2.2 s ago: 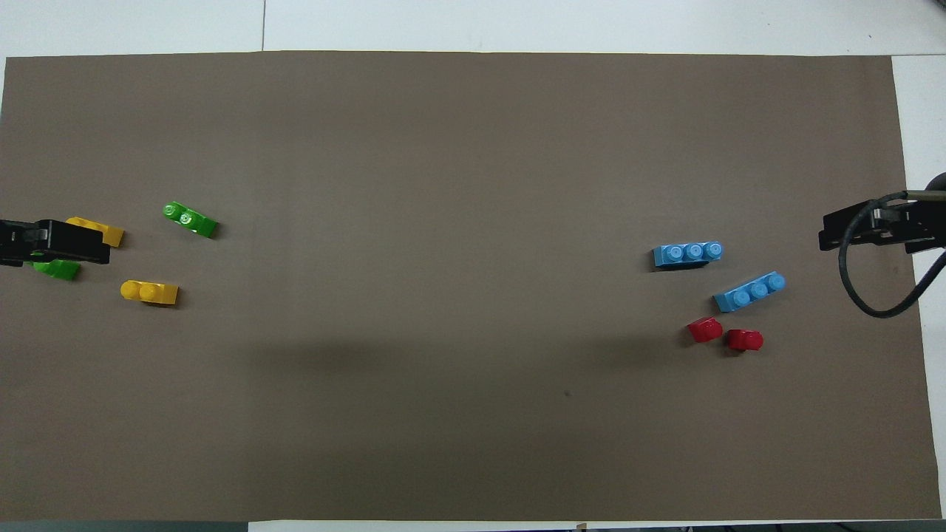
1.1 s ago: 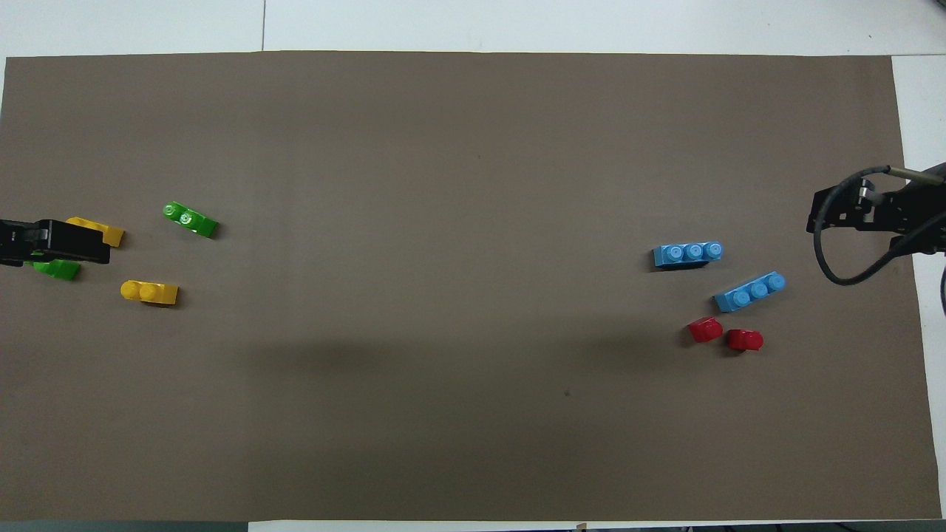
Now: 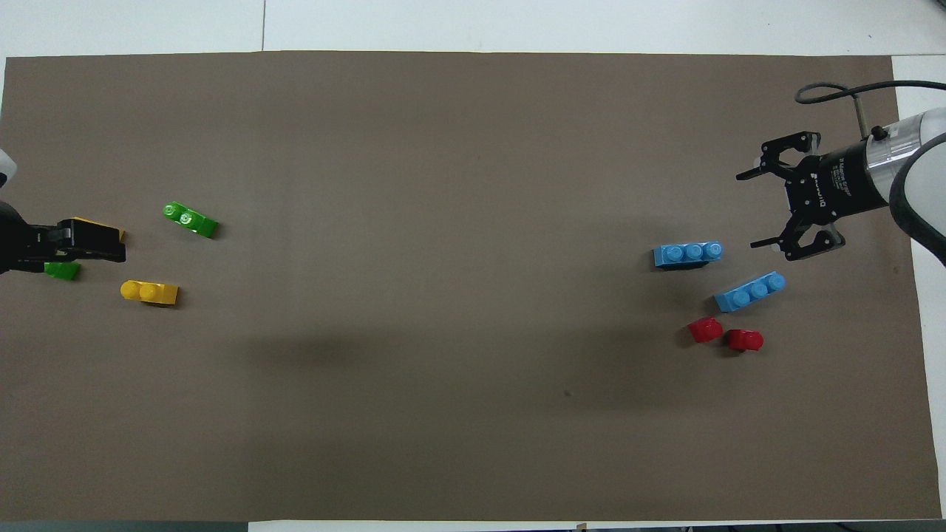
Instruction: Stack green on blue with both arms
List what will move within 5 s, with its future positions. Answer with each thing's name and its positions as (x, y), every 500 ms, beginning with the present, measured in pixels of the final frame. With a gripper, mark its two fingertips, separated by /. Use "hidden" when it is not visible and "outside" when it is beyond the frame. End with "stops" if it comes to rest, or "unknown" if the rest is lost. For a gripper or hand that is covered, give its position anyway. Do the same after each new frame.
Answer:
green brick: (191, 220) (191, 220) (191, 220) (191, 220) (191, 220) (191, 220) (191, 220) (191, 220) (214, 217) (271, 220) (372, 266)
long blue brick: (687, 254) (687, 254) (687, 254) (687, 254) (687, 254) (689, 258) (688, 239) (565, 227) (462, 257) (428, 279) (428, 287)
robot's left gripper: (114, 251)/(37, 261) (135, 222)/(68, 247) (163, 191)/(118, 233) (178, 182)/(149, 229) (192, 186)/(165, 231) (185, 188)/(159, 233) (186, 201)/(171, 228) (186, 206)/(177, 222) (196, 198)/(189, 217) (279, 213)/(278, 234) (367, 260)/(369, 280)
robot's right gripper: (754, 241)/(741, 179) (724, 261)/(713, 206) (718, 272)/(704, 220) (713, 276)/(700, 226) (715, 282)/(704, 232) (702, 267)/(697, 243) (691, 233)/(687, 213) (533, 234)/(531, 212) (458, 278)/(456, 258) (439, 289)/(439, 270) (443, 296)/(443, 277)

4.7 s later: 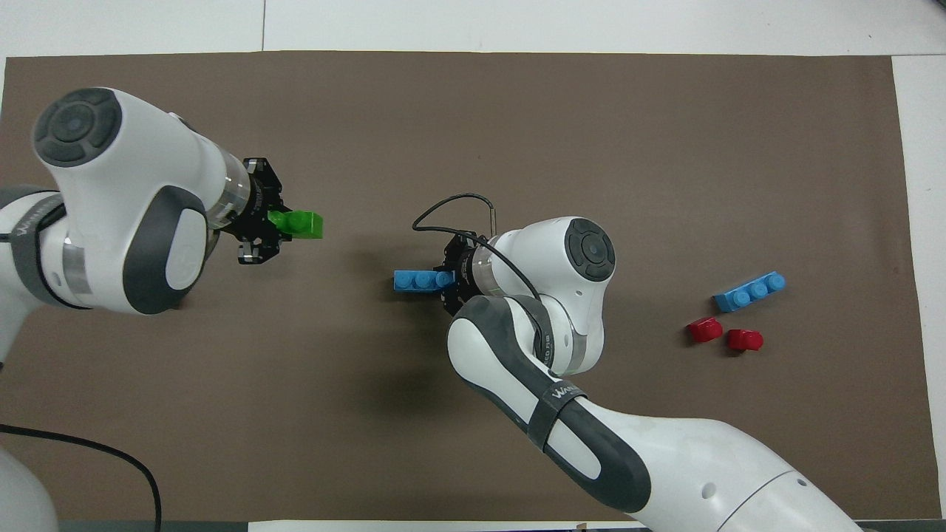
green brick: (296, 223) (394, 279) (413, 289) (419, 284) stops
robot's left gripper: (314, 226)/(315, 248) (386, 274)/(388, 294) (397, 277)/(400, 297) (404, 274)/(406, 294) (406, 270)/(408, 291) (373, 233)/(375, 288) (311, 204)/(307, 264) (248, 182)/(226, 239) (182, 184)/(132, 224) (124, 203)/(53, 220) (116, 234)/(39, 238)
robot's right gripper: (439, 294)/(439, 275) (443, 296)/(443, 277) (444, 295)/(445, 276) (445, 295)/(445, 276) (457, 290)/(459, 261) (480, 284)/(486, 233) (585, 255)/(578, 201) (758, 274)/(708, 236) (875, 295)/(799, 284) (903, 277)/(822, 266) (904, 265)/(825, 254)

